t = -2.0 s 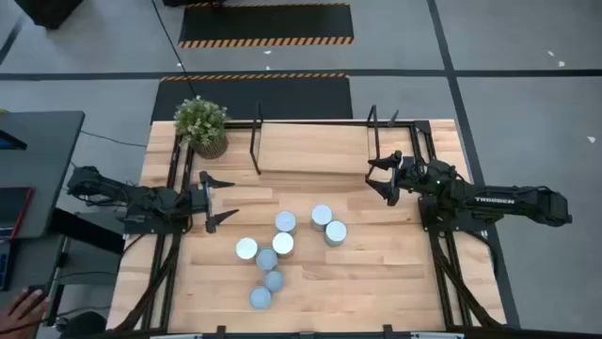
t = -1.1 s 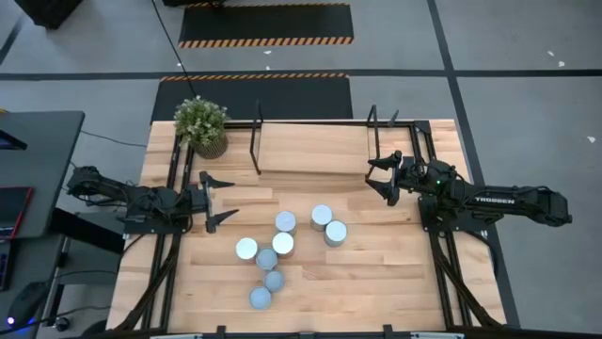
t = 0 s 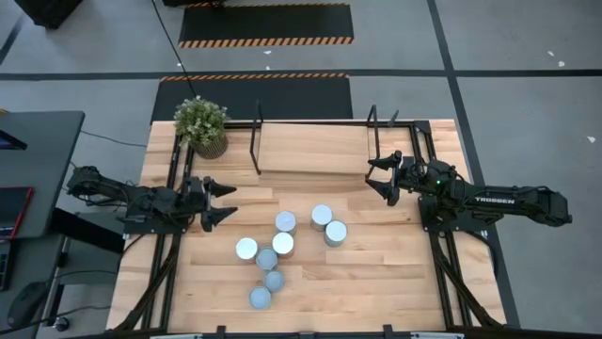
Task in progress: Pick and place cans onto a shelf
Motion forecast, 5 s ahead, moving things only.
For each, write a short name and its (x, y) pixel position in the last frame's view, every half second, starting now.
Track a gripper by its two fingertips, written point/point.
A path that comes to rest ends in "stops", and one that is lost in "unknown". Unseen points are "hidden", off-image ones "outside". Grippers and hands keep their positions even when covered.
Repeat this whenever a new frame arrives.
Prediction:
orange-labelled can: (247, 250) (247, 250) (247, 250) (247, 250) (247, 250) (247, 250) (247, 250) (247, 250) (247, 250) (246, 248) (273, 195)
robot's left gripper: (237, 190)/(238, 208) (239, 202)/(232, 222) (237, 205)/(228, 226) (237, 207)/(229, 230) (238, 222)/(232, 245) (220, 243)/(221, 266) (235, 245)/(232, 270) (244, 239)/(241, 264) (252, 241)/(249, 266) (248, 239)/(247, 259) (266, 181)/(271, 202)
robot's right gripper: (365, 179)/(367, 161) (365, 180)/(367, 161) (370, 174)/(368, 160) (369, 164)/(371, 152) (366, 178)/(365, 159) (359, 190)/(358, 167) (350, 206)/(350, 181) stops

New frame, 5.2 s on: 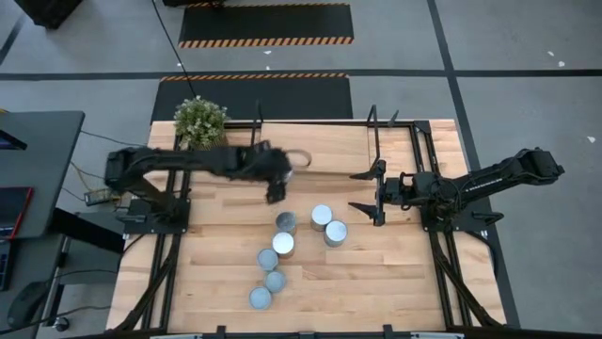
orange-labelled can: (283, 173) (300, 140) (298, 139) (297, 138) hidden hidden hidden hidden hidden hidden (278, 128)
robot's left gripper: (281, 163)/(287, 182) (298, 139)/(304, 154) (296, 138)/(302, 156) (296, 128)/(303, 147) (293, 122)/(300, 142) (308, 121)/(314, 142) (305, 119)/(313, 140) (292, 119)/(300, 139) (282, 113)/(290, 133) (286, 112)/(292, 133) (286, 172)/(286, 195)

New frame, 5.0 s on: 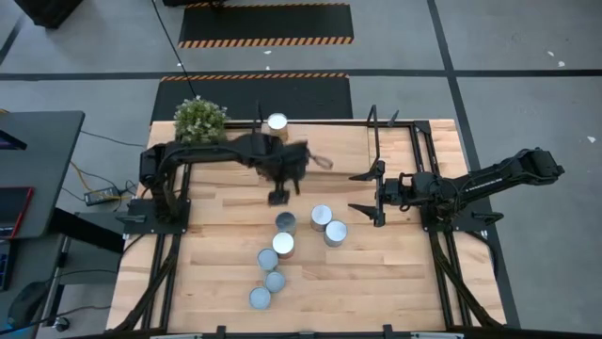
robot's left gripper: (286, 172)/(286, 195) (261, 210)/(263, 234) (258, 204)/(260, 227) (270, 236)/(273, 257) (254, 270)/(260, 292) (237, 296)/(243, 319) (253, 292)/(259, 314) (243, 292)/(247, 315) (242, 264)/(244, 286) (248, 264)/(251, 286) (249, 264)/(252, 286)

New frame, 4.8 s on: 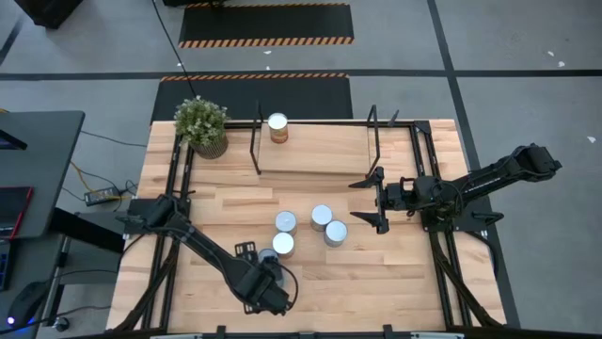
can with blue-grey lid: (267, 261) (267, 261) (267, 261) (267, 261) (267, 261) (267, 261) (267, 261) (268, 257) (269, 246) hidden hidden
robot's left gripper: (249, 264)/(253, 286) (248, 258)/(254, 284) (236, 225)/(249, 249) (233, 228)/(249, 246) (252, 248)/(266, 267) (249, 258)/(261, 279) (258, 252)/(271, 272) (265, 246)/(277, 266) (260, 240)/(268, 256) (269, 183)/(276, 201) (291, 155)/(298, 171)

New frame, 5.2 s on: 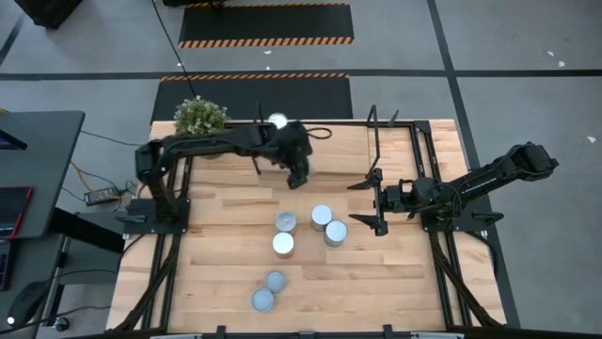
robot's left gripper: (300, 155)/(306, 171) (290, 146)/(295, 161) (289, 145)/(294, 160) (288, 144)/(294, 160) (286, 141)/(295, 160) (294, 133)/(301, 154) (294, 130)/(304, 151) (277, 134)/(287, 153) (277, 146)/(286, 167) (279, 179)/(285, 202) (265, 196)/(271, 221)
robot's right gripper: (348, 215)/(346, 189) (348, 216)/(346, 189) (348, 216)/(346, 190) (348, 216)/(346, 190) (348, 216)/(346, 190) (348, 216)/(346, 190) (348, 216)/(346, 190) (348, 216)/(346, 190) (348, 217)/(346, 191) (339, 229)/(336, 202) (319, 239)/(317, 212)

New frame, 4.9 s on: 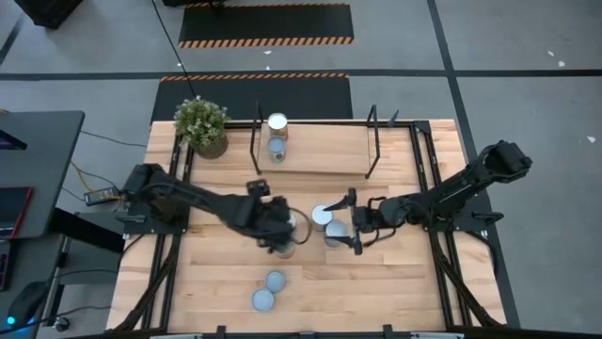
can with silver lid: (322, 218) (322, 218) hidden (322, 218) (322, 218) hidden hidden hidden hidden (311, 153) (313, 154)
robot's left gripper: (269, 194)/(274, 219) (263, 208)/(269, 233) (257, 202)/(263, 227) (249, 180)/(259, 206) (240, 170)/(251, 197) (240, 159)/(252, 185) (239, 159)/(252, 184) (243, 163)/(254, 190) (244, 169)/(247, 198) (240, 156)/(244, 183) (239, 156)/(243, 183)
robot's right gripper: (324, 237)/(322, 210) (303, 242)/(301, 215) (309, 230)/(309, 204) (307, 220)/(311, 195) (309, 217)/(317, 193) (311, 222)/(319, 199) (319, 221)/(327, 202) (309, 202)/(315, 184) (299, 163)/(304, 144) (306, 147)/(311, 130) (311, 159)/(316, 141)

